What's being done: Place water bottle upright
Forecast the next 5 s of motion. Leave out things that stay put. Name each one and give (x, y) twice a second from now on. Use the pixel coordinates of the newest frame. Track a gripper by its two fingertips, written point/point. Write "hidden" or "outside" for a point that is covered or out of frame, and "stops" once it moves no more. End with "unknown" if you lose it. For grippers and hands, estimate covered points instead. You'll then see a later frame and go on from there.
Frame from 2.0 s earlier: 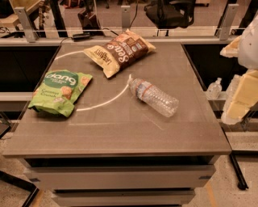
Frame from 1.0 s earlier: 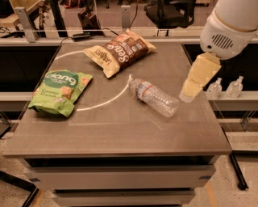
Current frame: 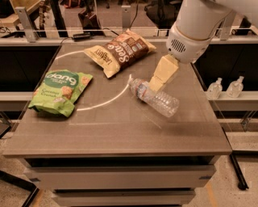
clear plastic water bottle: (154, 97) (154, 97) (154, 97) (154, 97) (154, 97) (153, 98) (150, 99) (153, 90) (158, 78) (158, 67) (160, 61)
robot gripper: (147, 98)/(180, 57) (144, 101)/(176, 67) (140, 105)/(170, 76) (138, 107)/(167, 80) (135, 110)/(163, 85) (136, 110)/(157, 91) (141, 108)/(154, 94) (143, 99)/(156, 84) (148, 87)/(158, 73) (147, 76)/(156, 64) (149, 71)/(158, 59)

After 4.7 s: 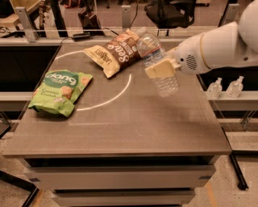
clear plastic water bottle: (158, 63) (161, 60) (164, 56) (165, 56) (164, 63) (162, 71) (161, 80) (159, 86) (158, 91) (158, 93) (158, 95)
robot gripper: (147, 73)/(156, 61) (150, 71)/(158, 58) (152, 69)/(161, 56) (154, 69)/(163, 56) (152, 75)/(162, 63) (150, 82)/(161, 70) (149, 91)/(160, 78) (147, 96)/(159, 82) (146, 99)/(159, 86) (146, 102)/(159, 89) (145, 108)/(163, 87)

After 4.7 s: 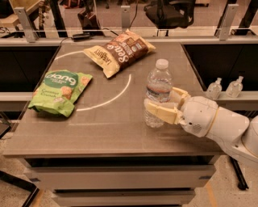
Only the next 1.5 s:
robot gripper: (146, 103)/(159, 90) (145, 111)/(164, 85) (145, 118)/(170, 80) (145, 123)/(174, 77)

